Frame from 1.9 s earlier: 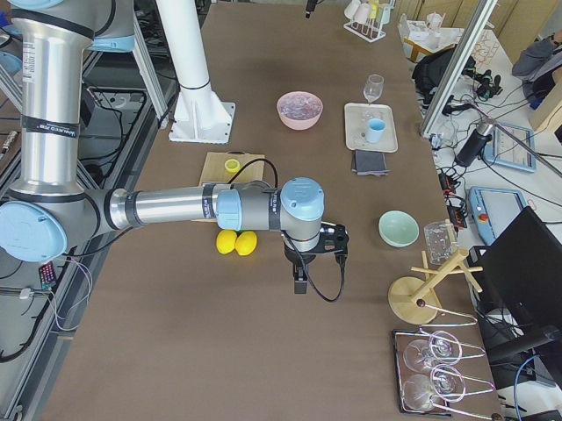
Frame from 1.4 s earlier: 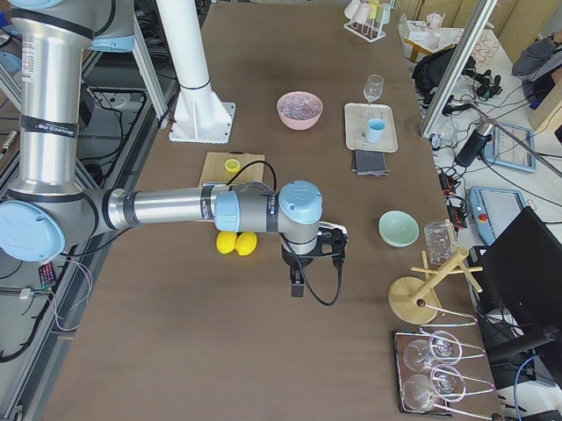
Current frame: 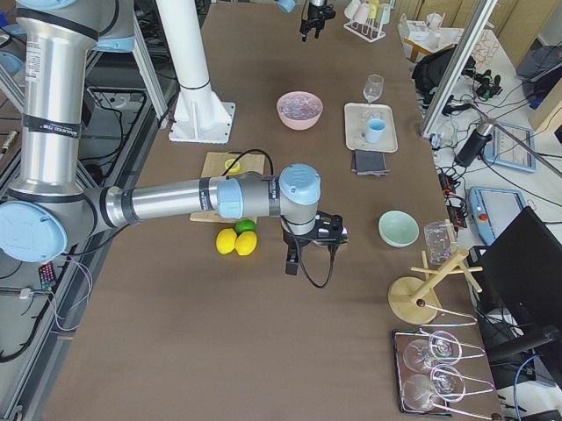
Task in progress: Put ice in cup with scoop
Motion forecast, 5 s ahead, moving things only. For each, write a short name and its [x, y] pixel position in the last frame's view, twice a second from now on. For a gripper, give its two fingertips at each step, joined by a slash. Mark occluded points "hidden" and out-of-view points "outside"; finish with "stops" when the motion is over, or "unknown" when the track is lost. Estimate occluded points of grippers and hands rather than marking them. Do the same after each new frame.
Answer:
metal ice scoop: [322, 234] [322, 234] [322, 234] [322, 234] [322, 234] [322, 234] [322, 235] [323, 237] [319, 222] [314, 200] [315, 179]
robot's left gripper: [314, 41]/[303, 44] [312, 54]/[298, 55] [310, 69]/[295, 67] [307, 82]/[290, 82] [305, 90]/[288, 90] [303, 94]/[286, 94] [306, 100]/[289, 99] [310, 102]/[292, 103] stops
robot's right gripper: [299, 242]/[293, 271] [301, 223]/[294, 248] [296, 219]/[292, 243] [295, 222]/[293, 245] [293, 221]/[292, 242] [294, 226]/[293, 247] [293, 234]/[292, 242] [292, 235]/[292, 240] [286, 222]/[287, 227] [284, 202]/[286, 207] [290, 192]/[293, 196]

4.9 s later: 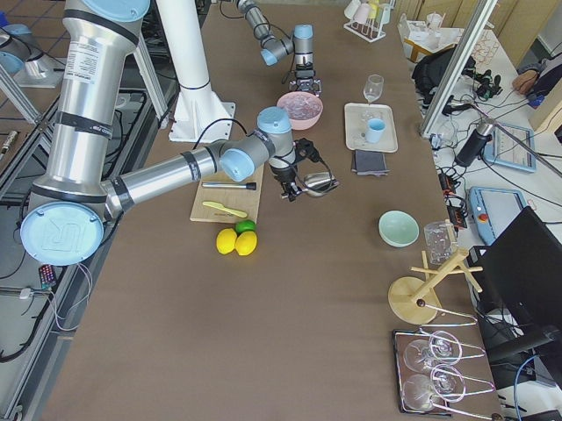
metal ice scoop: [314, 184] [315, 166] [313, 146] [309, 125] [306, 107] [303, 105] [300, 104] [301, 105] stops
robot's right gripper: [288, 196]/[292, 200] [294, 178]/[298, 181] [292, 159]/[297, 161] [290, 132]/[296, 133] [295, 102]/[301, 103] [293, 97]/[298, 98] [294, 100]/[299, 100] stops

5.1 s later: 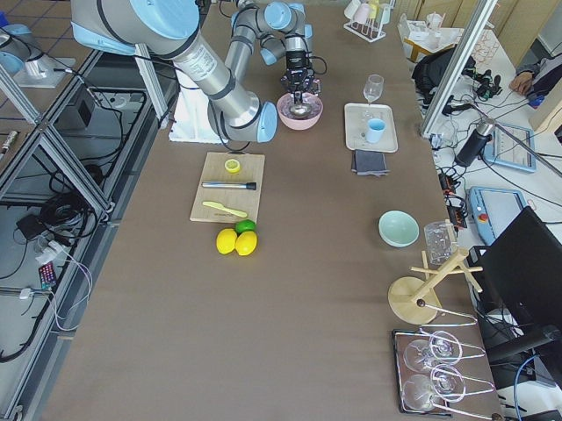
robot's right gripper: [295, 104]/[301, 104] [294, 111]/[299, 111] [296, 113]/[301, 112] [296, 119]/[301, 118] [296, 125]/[301, 124] [292, 127]/[297, 126] [292, 129]/[297, 128] stops

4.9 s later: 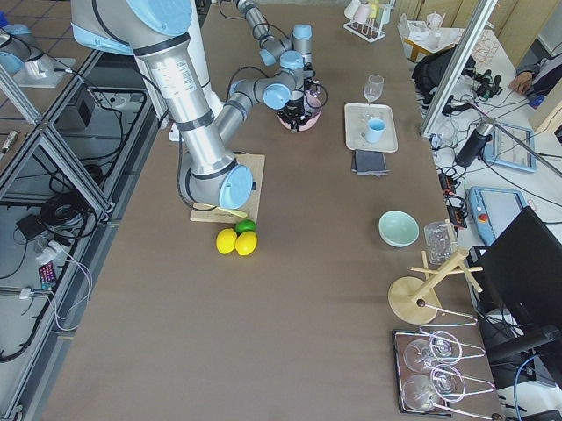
metal ice scoop: [300, 111] [303, 110] [305, 108] [317, 111] [336, 116] [348, 119] [357, 122] [366, 125] stops
robot's left gripper: [310, 106]/[292, 107] [310, 106]/[292, 107] [310, 107]/[292, 107] [310, 106]/[292, 106] [308, 102]/[291, 102] [307, 91]/[289, 91] [308, 77]/[291, 77] [312, 63]/[296, 65] [316, 34]/[305, 37] [323, 1]/[318, 5] outside
robot's right gripper: [292, 130]/[297, 131] [294, 128]/[299, 129] [298, 125]/[302, 126] [306, 126]/[311, 128] [321, 135]/[326, 137] [332, 141]/[336, 144] [346, 137]/[350, 140] [347, 137]/[351, 140] [346, 135]/[350, 137] stops

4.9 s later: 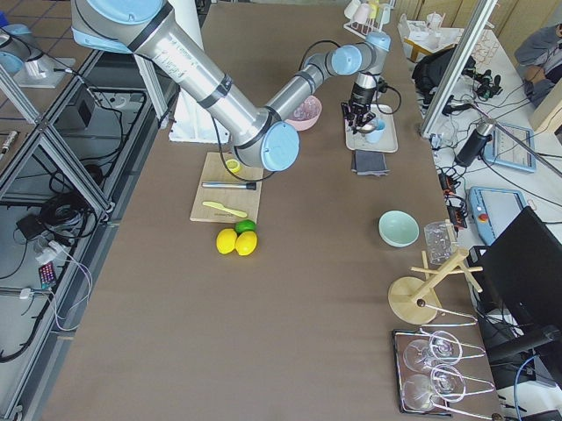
metal ice scoop: [365, 125] [365, 125] [365, 126] [362, 135] [359, 144] [343, 197] [334, 232] [330, 253] [328, 262] [326, 265] [322, 268]
robot's right gripper: [348, 132]/[353, 134] [350, 131]/[354, 133] [349, 128]/[354, 130] [350, 127]/[355, 129] [334, 150]/[337, 154] [310, 196]/[311, 201] [297, 234]/[297, 240] [294, 252]/[293, 258] [293, 258]/[293, 264] [293, 261]/[292, 267] [292, 261]/[291, 269]

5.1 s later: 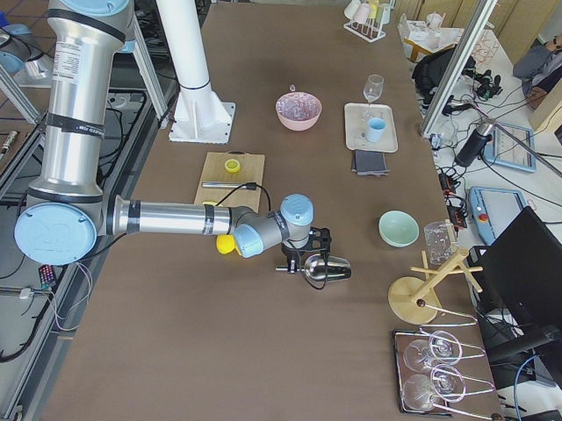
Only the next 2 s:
robot's right gripper: [292, 260]/[291, 269] [292, 244]/[291, 269] [297, 239]/[297, 266] [293, 248]/[294, 279] [282, 264]/[283, 297]

